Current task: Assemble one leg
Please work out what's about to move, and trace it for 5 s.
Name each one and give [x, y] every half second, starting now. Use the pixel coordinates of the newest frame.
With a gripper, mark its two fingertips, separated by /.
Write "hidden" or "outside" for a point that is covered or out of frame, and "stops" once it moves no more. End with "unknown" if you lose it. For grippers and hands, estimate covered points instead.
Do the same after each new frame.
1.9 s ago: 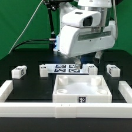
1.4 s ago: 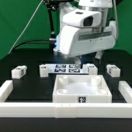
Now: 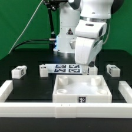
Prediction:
white square tabletop: [81, 90] [81, 90] [81, 90] [80, 90] [79, 90] [81, 90] [89, 92] [97, 93] [98, 94] stops
gripper: [86, 74]/[91, 67] [84, 77]/[84, 69] [82, 84]/[82, 75] [82, 84]/[83, 77] [82, 81]/[82, 80] [82, 81]/[82, 80] [90, 83]/[90, 82] [98, 85]/[97, 84] [98, 87]/[97, 82] [98, 89]/[96, 81] [98, 79]/[98, 71]

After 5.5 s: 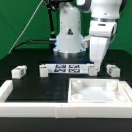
white table leg with tags: [114, 71] [114, 71] [114, 71] [114, 71] [114, 71] [114, 71] [113, 71] [112, 71] [111, 71] [110, 54] [111, 52]
gripper: [98, 70]/[100, 64] [95, 70]/[105, 65] [103, 68]/[117, 66] [110, 67]/[124, 65] [107, 66]/[121, 64] [104, 68]/[118, 66] [104, 71]/[118, 70] [108, 71]/[115, 70] [108, 71]/[114, 70] [108, 55]/[114, 54] [109, 52]/[115, 52]

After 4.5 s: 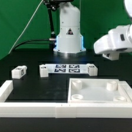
white table leg with tags: [110, 54] [111, 52] [110, 52] [110, 52] [110, 53] [114, 59] [116, 64] [114, 68] [119, 73] [119, 76] [121, 77]
gripper: [108, 55]/[114, 54] [109, 52]/[115, 52] [111, 54]/[118, 53] [105, 51]/[113, 51] [105, 52]/[113, 51] [111, 58]/[121, 56] [109, 63]/[119, 61] [108, 67]/[118, 66] [113, 71]/[123, 70] [112, 74]/[123, 73] [115, 75]/[125, 74]

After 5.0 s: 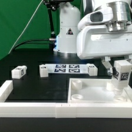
white table leg with tags: [121, 77] [121, 80] [122, 83] [123, 86] [123, 87] stops
gripper: [115, 75]/[125, 74] [115, 78]/[125, 77] [117, 80]/[127, 79] [116, 83]/[126, 82] [116, 85]/[126, 84] [110, 85]/[131, 83] [106, 75]/[128, 72] [107, 75]/[130, 72] [113, 78]/outside [114, 80]/outside [118, 79]/[129, 77]

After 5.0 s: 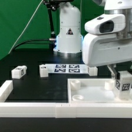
gripper: [118, 79]/[129, 77] [116, 78]/[129, 77] [117, 77]/[127, 79] [121, 77]/[127, 79] [116, 76]/outside [112, 79]/outside [111, 81]/outside [118, 80]/[129, 79] [117, 80]/[129, 80] [118, 79]/[128, 81] [121, 79]/[126, 82]

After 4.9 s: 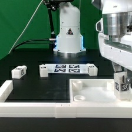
gripper: [121, 79]/[126, 82] [118, 77]/[131, 83] [111, 79]/outside [110, 82]/outside [117, 81]/[129, 81] [119, 80]/[130, 82] [121, 80]/[129, 83] [123, 80]/[127, 84] [114, 79]/outside [109, 82]/outside [112, 84]/outside

